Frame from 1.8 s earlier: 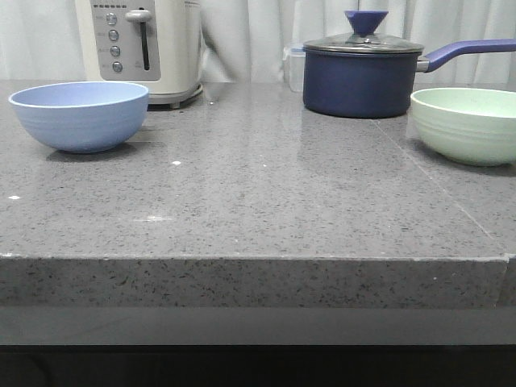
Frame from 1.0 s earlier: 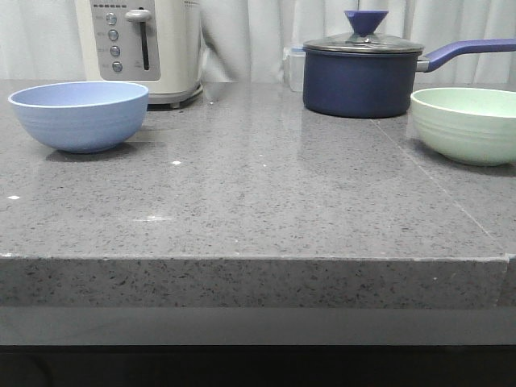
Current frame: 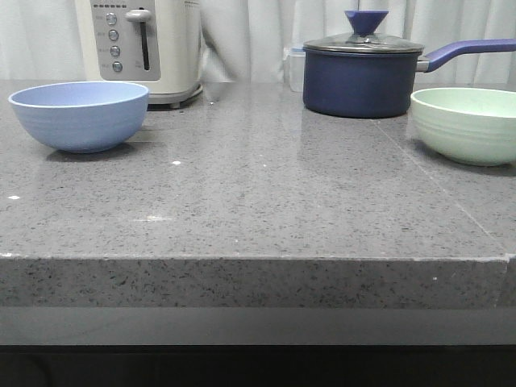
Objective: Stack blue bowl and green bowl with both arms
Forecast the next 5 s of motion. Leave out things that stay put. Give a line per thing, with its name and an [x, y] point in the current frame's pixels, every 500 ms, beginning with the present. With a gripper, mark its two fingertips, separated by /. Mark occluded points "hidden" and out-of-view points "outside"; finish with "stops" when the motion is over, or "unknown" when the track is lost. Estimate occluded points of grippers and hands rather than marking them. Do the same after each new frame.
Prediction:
green bowl: [479, 126] [479, 126] [479, 126] [479, 126] [479, 126] [479, 126] [480, 120] [464, 75] [354, 73] [278, 100] [277, 120]
right gripper: outside outside outside outside outside outside outside [510, 44]/[514, 48] [403, 62]/[411, 65] [322, 91]/[332, 93] [319, 106]/[335, 107]

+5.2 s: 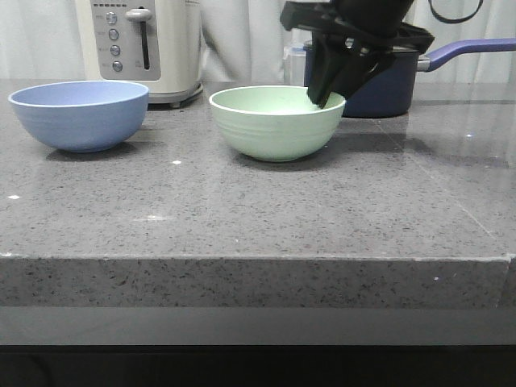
blue bowl: [79, 116] [79, 116] [79, 116] [79, 116] [79, 116] [79, 116] [79, 116] [79, 116] [76, 116] [70, 116] [147, 94]
left gripper: outside outside outside outside outside outside [15, 61]/[0, 71] [49, 100]/[0, 109] [42, 108]/[5, 118] [36, 106]/[20, 112] [112, 83]/[97, 89]
right gripper: [316, 105]/[336, 106] [367, 27]/[395, 23] [363, 68]/[384, 69] [358, 111]/[372, 116] [356, 129]/[367, 136] stops

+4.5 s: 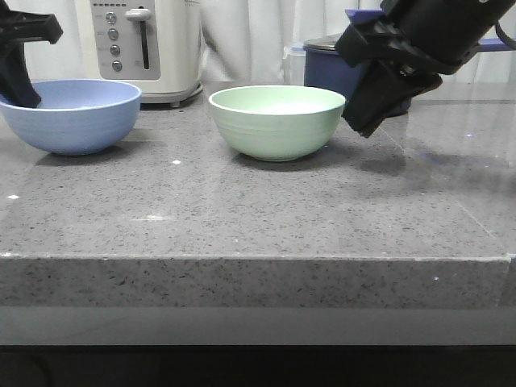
blue bowl: [69, 116] [150, 93] [230, 70] [276, 69] [276, 91] stops
left gripper: [36, 106]/[21, 112] [115, 82]/[100, 88] [195, 58]/[180, 64] [241, 59]/[225, 65] [245, 68]/[223, 74] [251, 24]/[207, 33] outside outside outside outside outside

